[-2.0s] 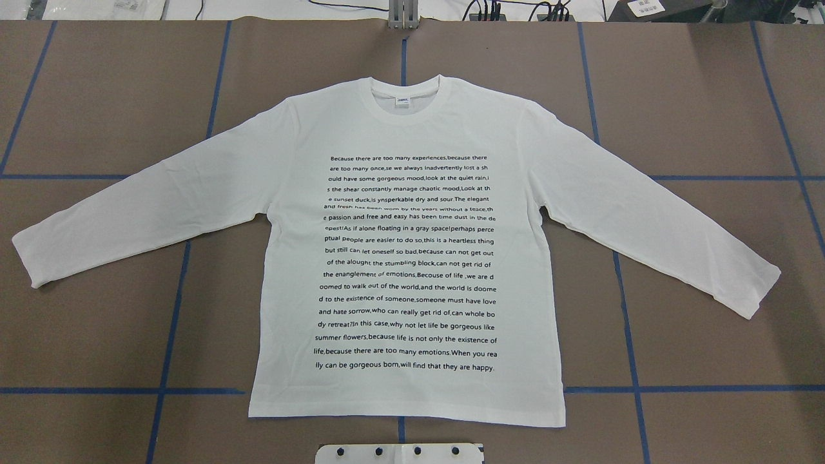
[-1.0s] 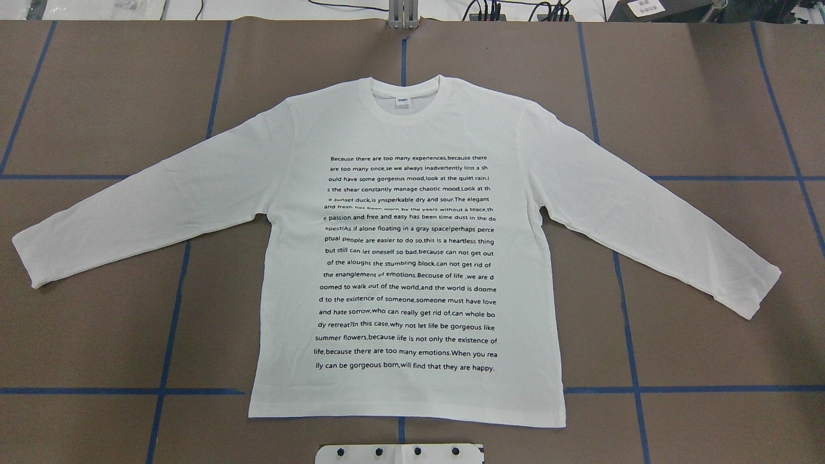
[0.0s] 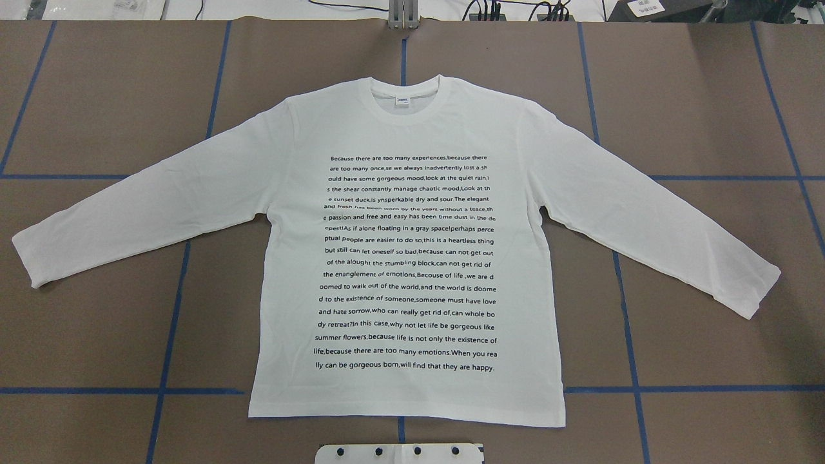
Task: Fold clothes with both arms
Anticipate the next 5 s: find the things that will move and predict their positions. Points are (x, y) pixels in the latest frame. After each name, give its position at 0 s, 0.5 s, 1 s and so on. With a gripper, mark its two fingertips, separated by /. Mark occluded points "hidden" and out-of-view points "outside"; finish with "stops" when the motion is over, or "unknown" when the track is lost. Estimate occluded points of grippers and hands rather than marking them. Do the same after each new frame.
white long-sleeved printed shirt: (404, 246) (404, 246) (404, 246) (404, 246) (404, 246) (404, 246) (405, 246) (406, 244) (403, 240) (387, 236) (382, 240)
robot's right gripper: outside (812, 233)/outside (775, 255)/(814, 258) (760, 270)/(797, 273) (757, 273)/(790, 275) (758, 274)/(785, 275) (770, 271)/(772, 271) (778, 236)/(780, 236) (753, 140)/(754, 141) (668, 29)/(671, 29) (496, 12)/(497, 12)

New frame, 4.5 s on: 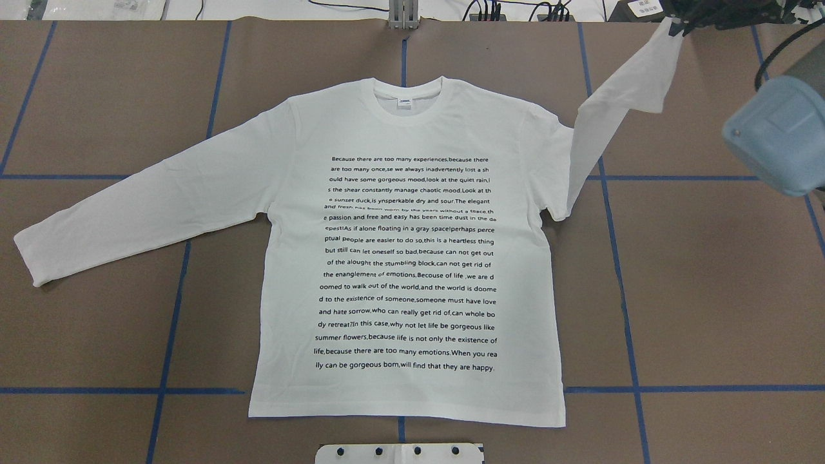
white long-sleeved printed shirt: (387, 236) (382, 240) (377, 243) (373, 246) stops
robot's left gripper: outside outside outside outside outside outside outside outside outside outside outside/(8, 246)
robot's right gripper: (672, 31)/(674, 31) (501, 10)/(503, 10) (384, 88)/(385, 89) (351, 122)/(352, 123) (315, 114)/(316, 114) (330, 123)/(331, 124) (315, 117)/(342, 123) (314, 87)/(363, 101) (397, 68)/(450, 76) (553, 79)/(609, 74) (684, 112)/(738, 97)

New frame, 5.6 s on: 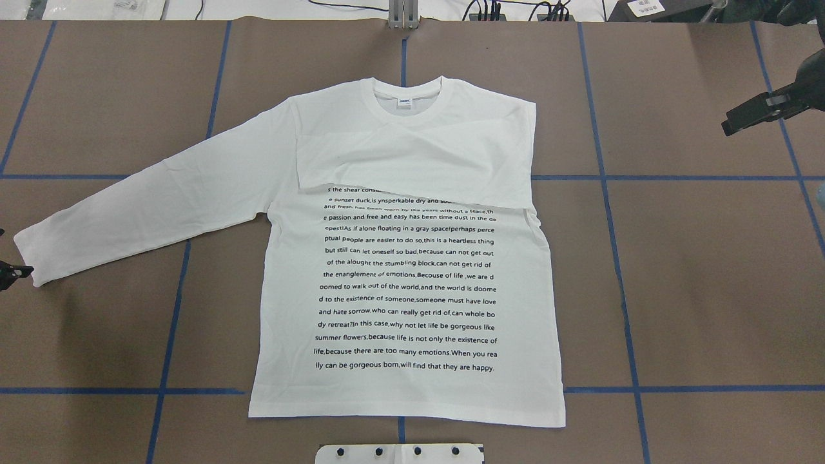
white long-sleeved printed shirt: (371, 247) (371, 247) (371, 247) (371, 247) (372, 247) (377, 246) (386, 245) (392, 247) (397, 249) (402, 252) (405, 253)
robot's left gripper: (5, 238)/(31, 272) (21, 248)/(45, 284) (30, 255)/(53, 291) (39, 263)/(53, 285) (49, 271)/(50, 272) (62, 235)/(63, 236) (136, 162)/(137, 163) (249, 107)/(250, 108) (362, 107)/(363, 107) (437, 144)/(439, 145) (464, 200)/(466, 201)

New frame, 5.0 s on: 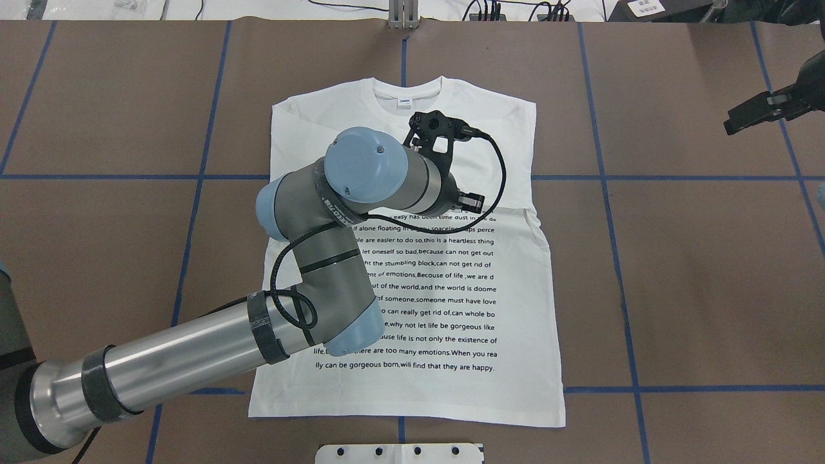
robot's left gripper: (465, 202)/(467, 202) (471, 218)/(492, 224) (417, 180)/(461, 197) (298, 114)/(336, 138) (215, 83)/(247, 114) (207, 84)/(238, 116) (207, 86)/(239, 117) (207, 86)/(239, 117) (208, 86)/(240, 117) (205, 98)/(242, 124) (197, 179)/(241, 194)
robot's right gripper: (729, 129)/(783, 115) (727, 127)/(781, 114) (652, 118)/(706, 111) (527, 150)/(580, 147) (440, 168)/(489, 167) (425, 180)/(470, 179) (437, 184)/(480, 180) (472, 192)/(514, 181) (544, 180)/(588, 159) (559, 172)/(609, 150) (565, 208)/(623, 203)

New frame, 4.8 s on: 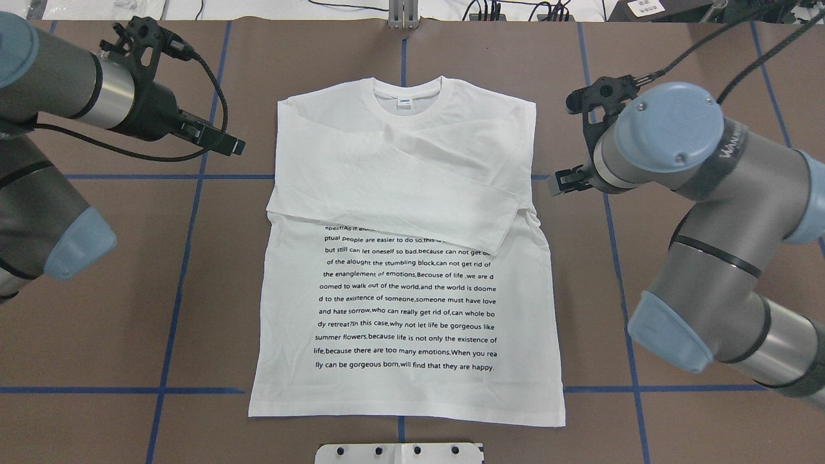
robot's left gripper: (202, 131)/(242, 151) (192, 238)/(240, 245) (229, 348)/(279, 347) (236, 391)/(284, 387) (245, 399)/(278, 397) (256, 407)/(274, 406) (254, 408)/(271, 407) (252, 408)/(270, 407) (251, 408)/(269, 408) (253, 410)/(270, 410) (265, 411)/(266, 411)
robot's right gripper: (565, 188)/(620, 174) (571, 242)/(626, 243) (572, 318)/(623, 324) (569, 349)/(620, 357) stops

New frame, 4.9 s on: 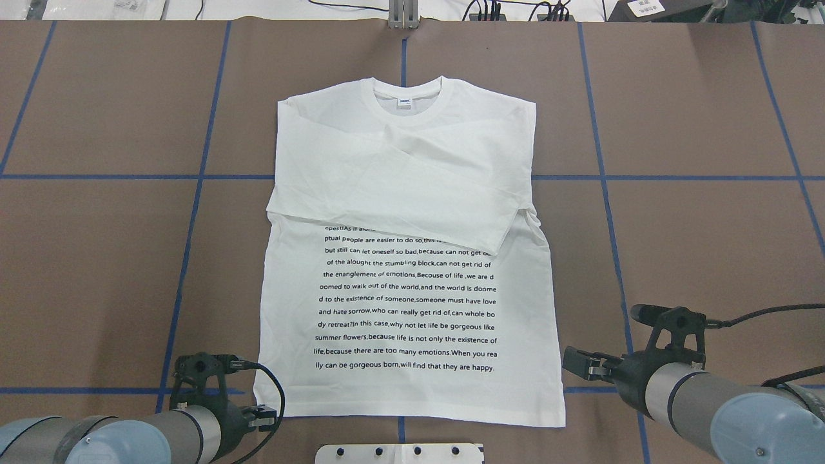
robot's left gripper: (264, 411)/(264, 411) (273, 409)/(274, 409) (283, 408)/(283, 408) (284, 408)/(285, 408) (284, 408)/(284, 408) (284, 409)/(285, 409) (284, 409)/(285, 409) (284, 408)/(284, 408) (284, 408)/(285, 408) (285, 407)/(286, 407) (273, 419)/(274, 419)
robot's right gripper: (568, 353)/(620, 360) (563, 364)/(613, 373) (546, 388)/(581, 402) (531, 396)/(564, 411) (533, 398)/(563, 411) (538, 395)/(569, 409) (541, 399)/(576, 413) (541, 402)/(572, 415) (546, 404)/(562, 411) (554, 403)/(555, 403) (590, 401)/(591, 402)

